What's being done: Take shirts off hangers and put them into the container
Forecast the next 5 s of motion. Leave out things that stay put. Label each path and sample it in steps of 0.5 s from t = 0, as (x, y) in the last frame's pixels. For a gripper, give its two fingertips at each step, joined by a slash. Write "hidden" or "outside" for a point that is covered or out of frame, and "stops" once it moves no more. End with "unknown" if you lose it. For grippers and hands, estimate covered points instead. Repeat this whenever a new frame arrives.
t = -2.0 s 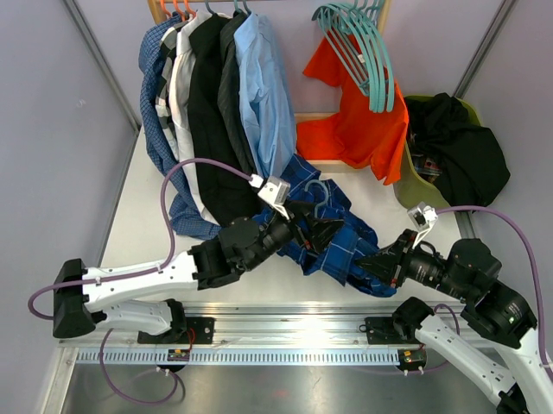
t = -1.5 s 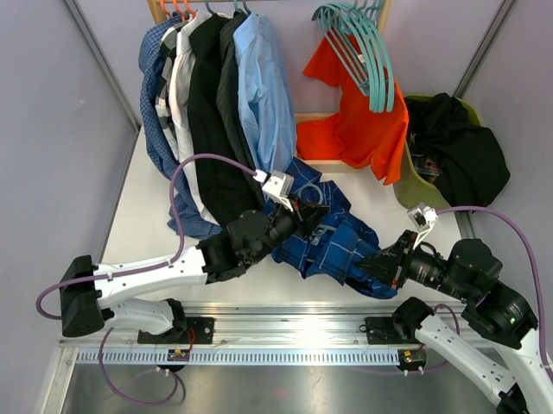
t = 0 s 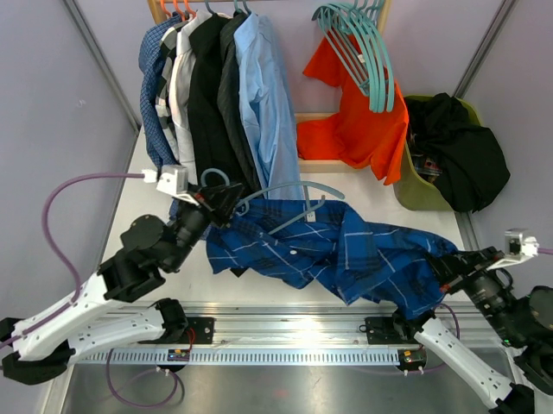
dark blue plaid shirt: (328, 253) (306, 264) (301, 273) (299, 276) stops
teal plastic hanger: (268, 213) (275, 222) (266, 223) (238, 229) (231, 257) (231, 276) (245, 272) (254, 266) (298, 216) (354, 120) (324, 87)
robot's left gripper: (236, 182)/(239, 183) (246, 195)/(248, 196) (282, 177)/(283, 177) (213, 177)/(213, 177) (208, 227)/(210, 228) (238, 244)/(240, 246) (247, 240)/(249, 242) (229, 222)/(253, 241) (175, 209)/(199, 226) (183, 229)/(205, 241) (189, 231)/(210, 243)
robot's right gripper: (424, 243)/(424, 243) (339, 251)/(339, 251) (316, 270)/(316, 270) (318, 276)/(318, 276) (330, 256)/(355, 242) (301, 281)/(317, 262) (285, 298)/(286, 296) (289, 293)/(291, 291) (335, 257)/(336, 255) (363, 173)/(367, 172) (333, 119)/(337, 118)

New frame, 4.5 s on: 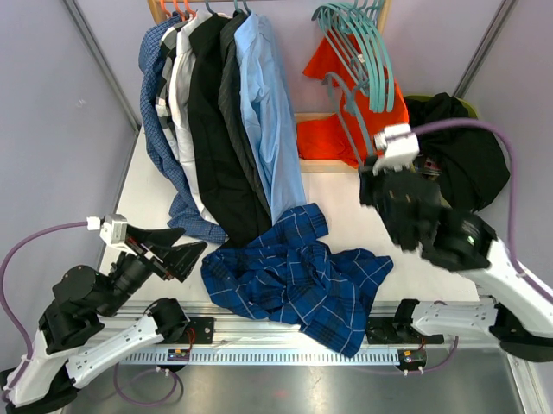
dark blue plaid shirt: (298, 277) (298, 277) (298, 277) (298, 277) (298, 277) (299, 277) (302, 277) (307, 278) (320, 266) (363, 235) (407, 204)
teal plastic hanger: (353, 116) (322, 85) (321, 57) (325, 44) (330, 46) stops
light blue shirt: (270, 116) (270, 116) (270, 116) (270, 116) (270, 116) (270, 116) (270, 116) (271, 116) (272, 117) (274, 122) (277, 128)
robot's left gripper: (184, 229)/(205, 241) (190, 231)/(210, 244) (190, 232)/(210, 245) (190, 232)/(211, 245) (192, 232)/(212, 245) (197, 235)/(217, 247) (190, 241)/(207, 253) (189, 243)/(205, 255) (194, 245)/(210, 256) (204, 245)/(220, 257) (213, 244)/(230, 256)
robot's right gripper: (362, 167)/(366, 166) (331, 115)/(334, 115) (340, 71)/(343, 70) (333, 91)/(338, 91) (302, 196)/(330, 185) (280, 299)/(306, 284) (251, 288)/(279, 280) (275, 287)/(304, 285) (287, 280)/(287, 280) (355, 236)/(355, 236) (451, 204)/(451, 204)

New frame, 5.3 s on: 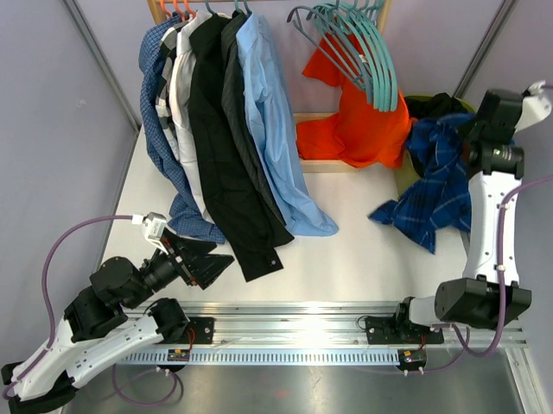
dark blue plaid shirt: (436, 183) (455, 119) (462, 93) (450, 127) (448, 135) stops
light blue shirt: (278, 131) (278, 131) (278, 131) (278, 131) (278, 131) (278, 131) (278, 131) (281, 131) (284, 130) (287, 129) (297, 127)
teal plastic hanger: (254, 39) (254, 39) (254, 39) (254, 39) (254, 39) (254, 39) (254, 39) (261, 39) (267, 38) (274, 38) (281, 33)
robot's left gripper: (216, 244)/(233, 256) (212, 244)/(228, 257) (209, 245)/(225, 257) (207, 248)/(221, 260) (203, 250)/(217, 261) (200, 252)/(215, 263) (200, 254)/(215, 265) (196, 255)/(212, 266) (194, 255)/(210, 266) stops
robot's right gripper: (472, 129)/(472, 129) (521, 12)/(521, 12) (465, 102)/(465, 102) (435, 152)/(435, 152) (454, 105)/(472, 127) (384, 83)/(412, 85) (252, 117)/(277, 106) (236, 97)/(263, 92) (256, 80)/(279, 79) (282, 84)/(286, 84) (292, 60)/(296, 59)

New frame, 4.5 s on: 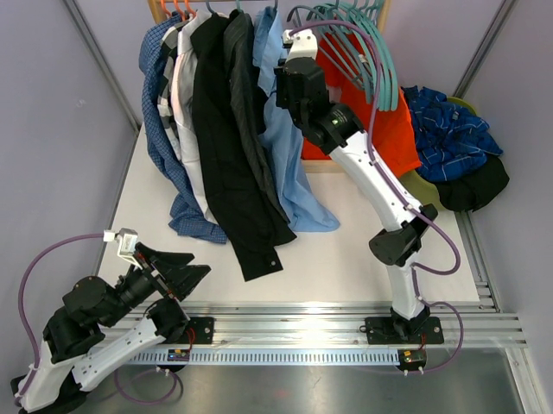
light blue shirt: (287, 129) (298, 127) (303, 151) (300, 201) (298, 226) (297, 228) (294, 226) (292, 225) (303, 244) (311, 257) (296, 260)
teal plastic hanger: (275, 38) (282, 33) (291, 81) (287, 185) (282, 230) (283, 225) (277, 208) (259, 189) (242, 224) (232, 235) (233, 229)
robot's left gripper: (193, 255)/(209, 266) (191, 255)/(207, 266) (193, 251)/(207, 265) (234, 227)/(250, 243) (274, 217)/(293, 231) (285, 217)/(286, 218) (286, 170)/(287, 171) (254, 152)/(256, 152) (225, 200)/(226, 200) (207, 211)/(209, 211) (247, 199)/(248, 200)
robot's right gripper: (283, 84)/(286, 83) (294, 57)/(298, 56) (333, 105)/(337, 103) (314, 251)/(317, 249) (315, 275)/(317, 273) (320, 275)/(322, 272) (307, 279)/(314, 269) (334, 269)/(334, 269) (379, 240)/(379, 240) (380, 237)/(380, 237) (308, 259)/(308, 259)

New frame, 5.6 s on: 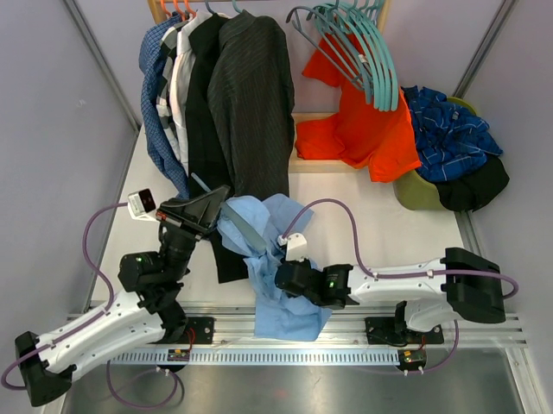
light blue shirt: (278, 263) (262, 268) (265, 271) (273, 273) stops
teal plastic hanger: (235, 223) (167, 217) (184, 226) (225, 240) (229, 254) (233, 267) (237, 274) (243, 267) (290, 198) (305, 129) (309, 66)
robot's left gripper: (224, 186)/(223, 186) (167, 174)/(164, 175) (120, 175)/(118, 176) (212, 199)/(214, 199) (243, 224)/(245, 225) (249, 235)/(250, 237) (247, 247)/(248, 249) (242, 238)/(248, 248) (209, 218)/(228, 242) (205, 239)/(225, 255) (204, 239)/(224, 255)
robot's right gripper: (288, 278)/(288, 278) (280, 282)/(280, 282) (302, 286)/(302, 286) (344, 239)/(367, 232) (310, 265)/(331, 246) (310, 269)/(331, 247) (298, 292)/(313, 267) (295, 294)/(296, 291) (330, 250)/(332, 248) (371, 170)/(375, 169) (327, 124)/(331, 123)

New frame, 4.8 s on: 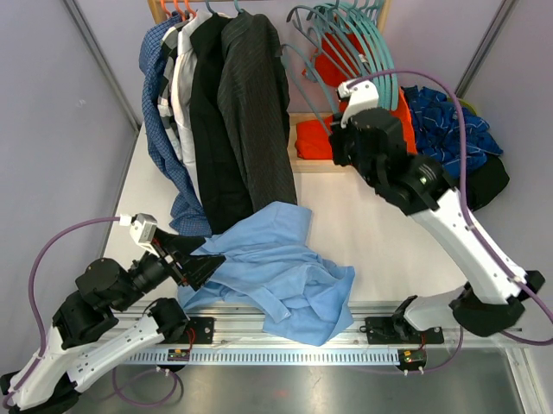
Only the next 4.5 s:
light blue shirt: (273, 273) (273, 273) (273, 273) (273, 273) (270, 274) (254, 269) (267, 269) (318, 259) (378, 236) (409, 227)
teal plastic hanger: (313, 83) (303, 40) (308, 44) (319, 47) stops
robot's left gripper: (205, 239)/(224, 255) (202, 239)/(221, 256) (200, 240)/(218, 257) (201, 240)/(219, 257) (206, 243)/(225, 258) (203, 245)/(220, 260) (198, 249)/(215, 263) (203, 248)/(219, 262) (223, 243)/(241, 257) (227, 241)/(243, 257)
robot's right gripper: (334, 138)/(338, 137) (325, 79)/(328, 79) (320, 95)/(323, 94) (304, 170)/(334, 162) (272, 287)/(297, 272) (233, 287)/(259, 277) (259, 270)/(259, 270) (346, 251)/(346, 251) (420, 205)/(420, 205) (452, 177)/(452, 177)

